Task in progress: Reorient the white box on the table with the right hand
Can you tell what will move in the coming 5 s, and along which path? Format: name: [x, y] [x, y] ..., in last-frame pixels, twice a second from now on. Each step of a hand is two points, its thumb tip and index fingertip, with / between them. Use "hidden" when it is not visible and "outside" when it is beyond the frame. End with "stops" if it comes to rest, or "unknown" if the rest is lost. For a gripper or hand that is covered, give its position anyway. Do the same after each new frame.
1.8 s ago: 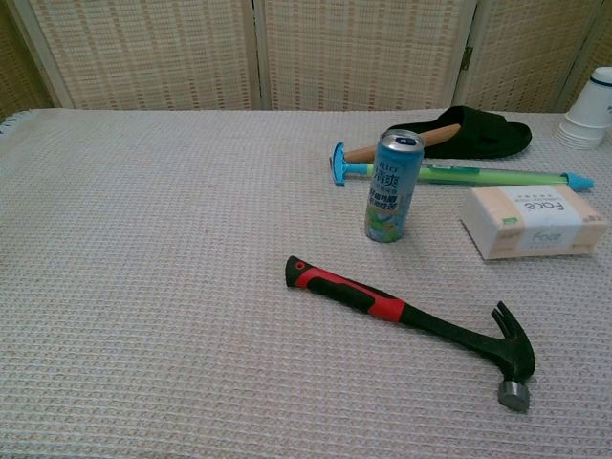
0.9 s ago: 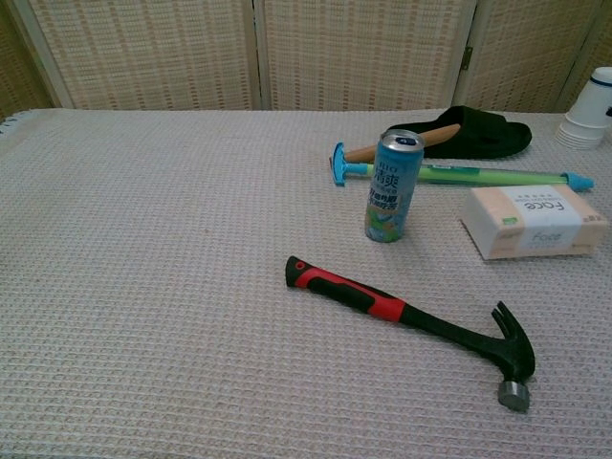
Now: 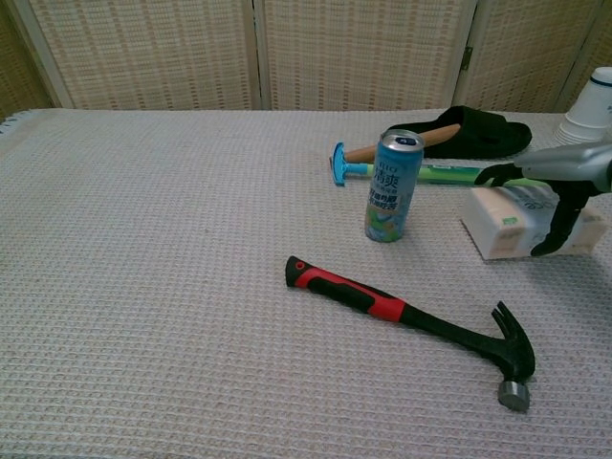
white and peach tissue pack: [533, 221] [537, 227] [500, 179] [543, 164] [530, 199] [539, 203] [548, 206] stops
black and silver robot hand: [532, 252]/[475, 183] [525, 248]/[485, 192] [491, 187]/[481, 124] [550, 162]/[547, 109] [537, 194]/[540, 145] [549, 203]/[551, 147] [560, 213]/[562, 151] [580, 213]/[571, 137] [598, 190]/[571, 87] [605, 174]/[586, 55] [607, 184]/[574, 83]

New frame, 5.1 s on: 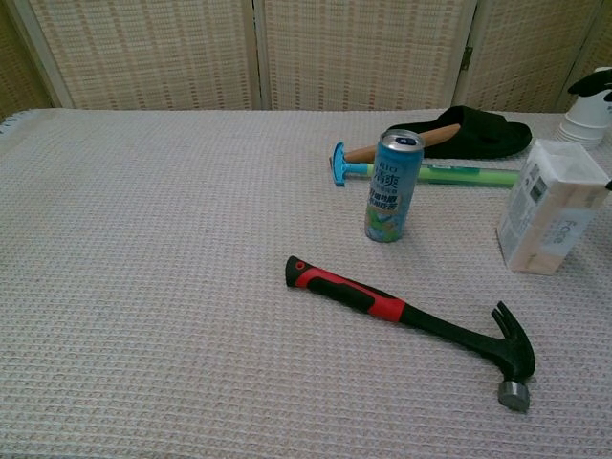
white and peach tissue pack: [553, 205] [553, 205] [553, 205] [554, 205] [544, 193] [527, 141] [519, 177] [511, 201] [516, 208] [524, 218] [523, 220]
black and silver robot hand: [606, 186]/[568, 91] [584, 198]/[542, 108] [572, 206]/[531, 129] [573, 202]/[538, 140] [564, 187]/[540, 129] [565, 135]/[556, 80] [559, 173]/[547, 125] [551, 202]/[536, 152] [557, 217]/[540, 167] [563, 237]/[538, 178] [576, 233]/[547, 156]

